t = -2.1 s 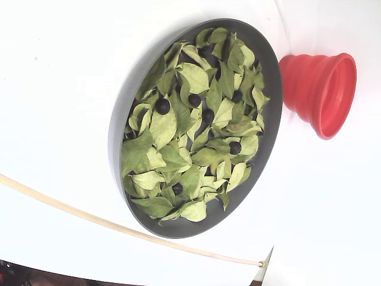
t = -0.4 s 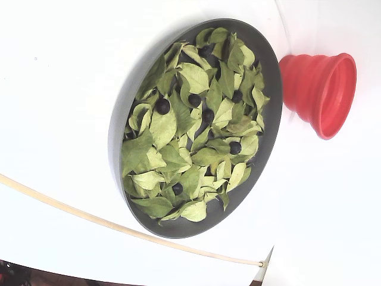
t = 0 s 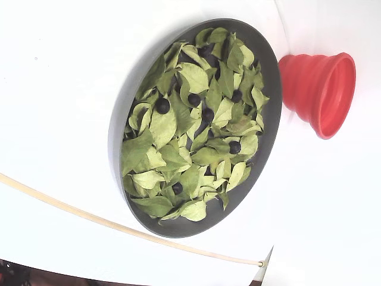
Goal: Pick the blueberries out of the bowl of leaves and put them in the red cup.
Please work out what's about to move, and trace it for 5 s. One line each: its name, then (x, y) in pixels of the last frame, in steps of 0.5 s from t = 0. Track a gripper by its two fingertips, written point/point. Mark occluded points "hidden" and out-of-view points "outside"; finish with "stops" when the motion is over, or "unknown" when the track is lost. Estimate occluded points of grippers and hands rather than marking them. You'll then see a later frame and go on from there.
gripper: outside outside outside outside outside (302, 280)/(303, 274) (280, 258)/(279, 251) (261, 245)/(259, 239) (241, 237)/(238, 230) (229, 231)/(225, 224) (211, 224)/(207, 217)

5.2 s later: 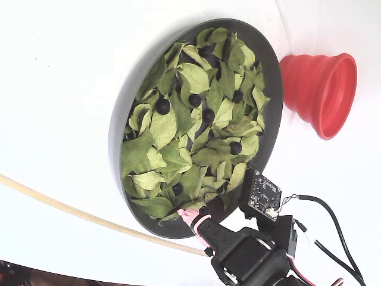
gripper: (197, 225)/(192, 219) (192, 214)/(188, 209) (189, 207)/(186, 201) (189, 202)/(185, 196) (186, 198)/(183, 192) (183, 194)/(180, 188) (177, 193)/(174, 188) (174, 193)/(172, 190) (177, 197)/(175, 195) (191, 198)/(189, 195) (210, 196)/(208, 193)

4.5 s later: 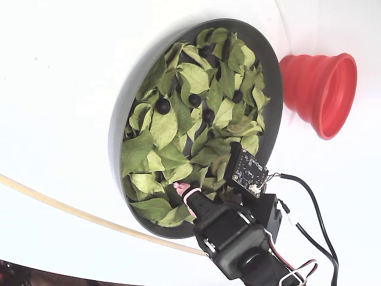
gripper: (191, 198)/(189, 195) (210, 196)/(208, 193) (223, 198)/(222, 195) (245, 188)/(244, 186) (273, 173)/(272, 170) (295, 160)/(294, 157) (310, 152)/(310, 149) (328, 146)/(328, 143) (334, 140)/(334, 138) (345, 127)/(344, 124) (346, 125)/(345, 115)

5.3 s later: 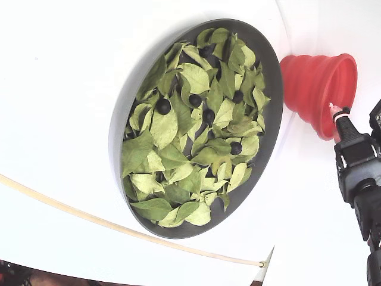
gripper: (338, 125)/(336, 115) (343, 129)/(342, 120) (309, 142)/(307, 134) (295, 156)/(293, 148) (274, 165)/(271, 157) (267, 168)/(265, 160) (250, 170)/(248, 162) (245, 163)/(242, 155) (244, 158)/(243, 149) (236, 157)/(235, 148) (239, 154)/(238, 144)

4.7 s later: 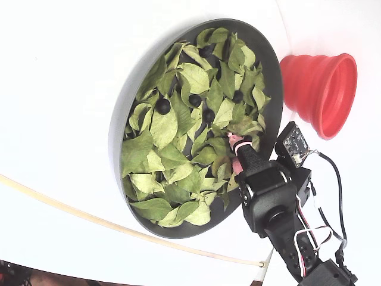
gripper: (237, 156)/(236, 146) (234, 155)/(233, 144) (233, 153)/(232, 145) (233, 153)/(232, 149) (234, 155)/(233, 152) (245, 153)/(245, 150) (258, 153)/(257, 150) (274, 152)/(273, 148) (302, 139)/(301, 136) (329, 130)/(328, 127) (342, 128)/(342, 125)

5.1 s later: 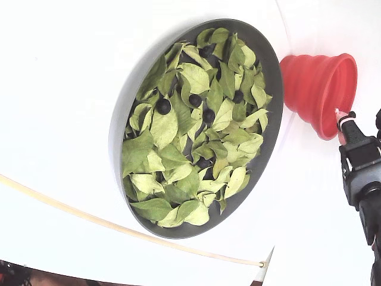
gripper: (343, 126)/(342, 123) (343, 120)/(342, 116) (345, 118)/(344, 110) (347, 115)/(345, 107) (342, 116)/(340, 109) (315, 122)/(313, 115) (288, 127)/(285, 120) (286, 121)/(283, 114) (267, 123)/(264, 116) (257, 118)/(254, 112) (257, 109)/(254, 102)

